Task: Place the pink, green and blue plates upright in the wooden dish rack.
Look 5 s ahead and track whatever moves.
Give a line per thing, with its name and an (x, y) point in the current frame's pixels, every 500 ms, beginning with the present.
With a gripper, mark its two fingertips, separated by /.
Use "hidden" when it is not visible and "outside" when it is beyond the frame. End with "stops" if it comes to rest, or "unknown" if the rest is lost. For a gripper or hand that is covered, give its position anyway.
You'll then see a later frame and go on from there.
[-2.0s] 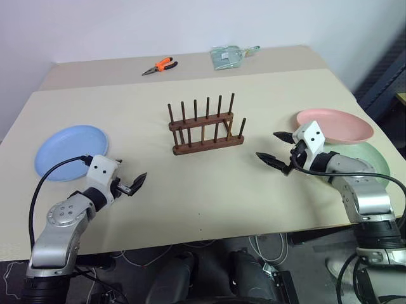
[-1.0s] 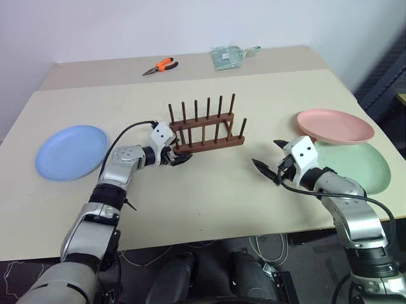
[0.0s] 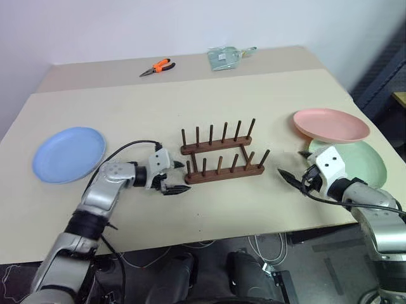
wooden dish rack: (223, 156) (228, 156) (225, 136) stops
pink plate: (336, 126) (336, 126) (336, 126) (336, 126) (333, 107) (308, 76) (269, 82) (262, 113) stops
green plate: (351, 167) (351, 167) (351, 167) (351, 167) (351, 167) (351, 167) (351, 167) (352, 167) (354, 163) (340, 146) (266, 87)
left gripper: (185, 165)/(191, 187) (200, 190)/(201, 193) (197, 159)/(199, 161) (206, 174)/(207, 176) (209, 168)/(210, 171) (205, 168)/(207, 171) (203, 168)/(205, 171) (205, 169)/(207, 171) (209, 171)/(211, 173) (209, 171)/(211, 174) (203, 169)/(205, 171)
right gripper: (277, 168)/(298, 152) (254, 184)/(255, 181) (250, 158)/(252, 156) (307, 149)/(322, 128) (328, 129)/(333, 125) (298, 106)/(302, 103) (263, 103)/(271, 99) (267, 126)/(286, 114) (308, 173)/(324, 163) (315, 146)/(321, 144) (269, 74)/(274, 73)

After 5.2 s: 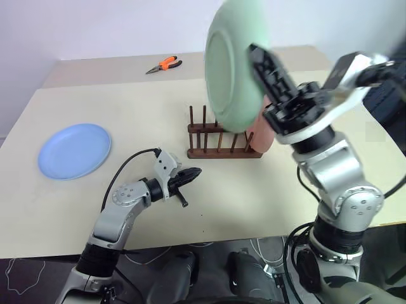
wooden dish rack: (225, 136) (223, 136) (220, 136) (220, 136) (220, 136) (218, 136) (213, 136) stops
pink plate: (261, 113) (259, 112) (256, 112) (256, 112) (256, 112) (253, 112) (247, 111) stops
green plate: (237, 63) (224, 91) (223, 113) (224, 113) (226, 113) (223, 113) (217, 113) stops
blue plate: (75, 152) (73, 153) (69, 155) (69, 155) (73, 153) (99, 131) (150, 82) (153, 74) (157, 66) (167, 68) (177, 96)
left gripper: (200, 168)/(202, 170) (199, 169)/(201, 171) (199, 169)/(200, 172) (114, 159)/(134, 165) (30, 167)/(46, 164) (69, 146)/(73, 146) (110, 82)/(115, 82) (66, 72)/(78, 65) (50, 99)/(71, 92) (129, 154)/(147, 159) (136, 159)/(155, 165)
right gripper: (250, 46)/(255, 44) (228, 64)/(232, 62) (219, 73)/(222, 71) (208, 103)/(228, 78) (186, 163)/(191, 122) (180, 158)/(183, 119) (167, 134)/(167, 99) (166, 121)/(164, 116) (163, 108)/(165, 103) (162, 91)/(171, 88) (168, 99)/(179, 97)

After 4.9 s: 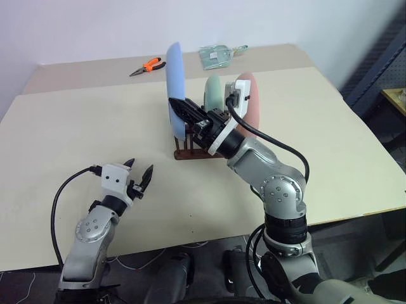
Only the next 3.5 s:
pink plate: (245, 111) (251, 111) (255, 112) stops
green plate: (214, 113) (230, 114) (233, 115) (236, 115) (234, 115) (230, 115) (225, 115) (223, 115)
blue plate: (176, 92) (183, 114) (185, 114) (187, 114) stops
left gripper: (134, 158)/(153, 165) (144, 160)/(162, 167) (160, 159)/(176, 168) (184, 161)/(198, 174) (183, 165)/(197, 178) (167, 168)/(181, 180) (151, 172)/(165, 183) (138, 174)/(153, 184)
right gripper: (169, 99)/(178, 97) (167, 99)/(185, 98) (199, 114)/(215, 101) (245, 143)/(247, 139) (248, 147)/(250, 144) (256, 154)/(257, 151) (263, 161)/(264, 158) (269, 162)/(270, 159)

